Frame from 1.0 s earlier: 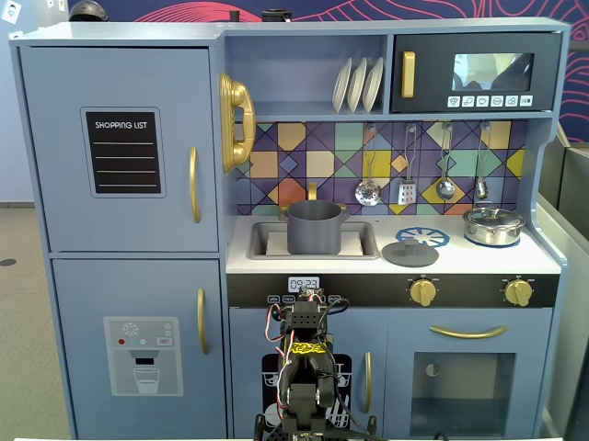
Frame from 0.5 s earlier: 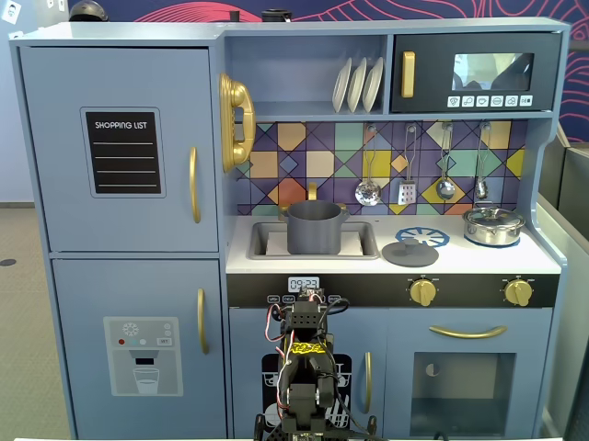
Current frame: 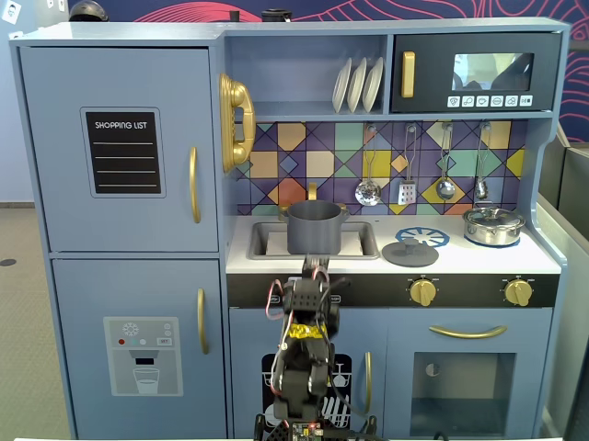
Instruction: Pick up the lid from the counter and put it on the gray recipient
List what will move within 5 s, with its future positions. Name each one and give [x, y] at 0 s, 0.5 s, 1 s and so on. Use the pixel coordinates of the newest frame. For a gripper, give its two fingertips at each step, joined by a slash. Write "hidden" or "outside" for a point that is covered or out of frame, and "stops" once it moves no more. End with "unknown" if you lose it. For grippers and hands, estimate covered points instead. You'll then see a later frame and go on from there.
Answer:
gray round lid: [410, 253] [410, 253] [410, 253] [410, 253] [410, 253] [410, 252] [400, 228] [356, 204] [324, 197] [316, 199] [315, 204]
black robot gripper: [324, 307]/[314, 307] [385, 238]/[360, 241] [404, 241]/[379, 243] [423, 245]/[399, 245] [427, 245]/[405, 245] [419, 244]/[405, 244] [407, 218]/[395, 220] [362, 195]/[350, 196] [329, 188]/[317, 188] [321, 190]/[309, 190] [326, 195]/[309, 195]

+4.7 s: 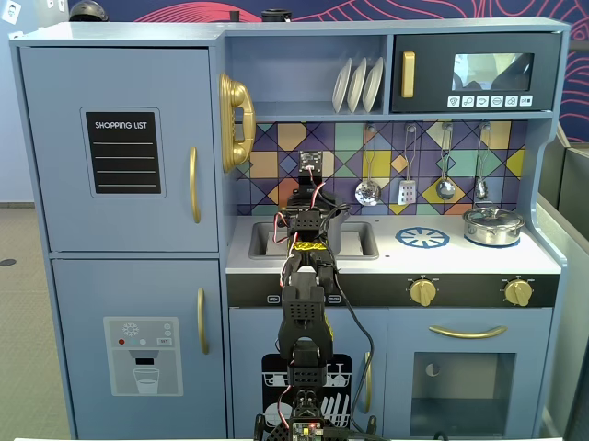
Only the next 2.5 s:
black robot gripper: [321, 192]/[309, 192] [328, 197]/[309, 197] [327, 213]/[305, 213] [321, 237]/[300, 237] [318, 302]/[307, 302] [314, 334]/[307, 334]

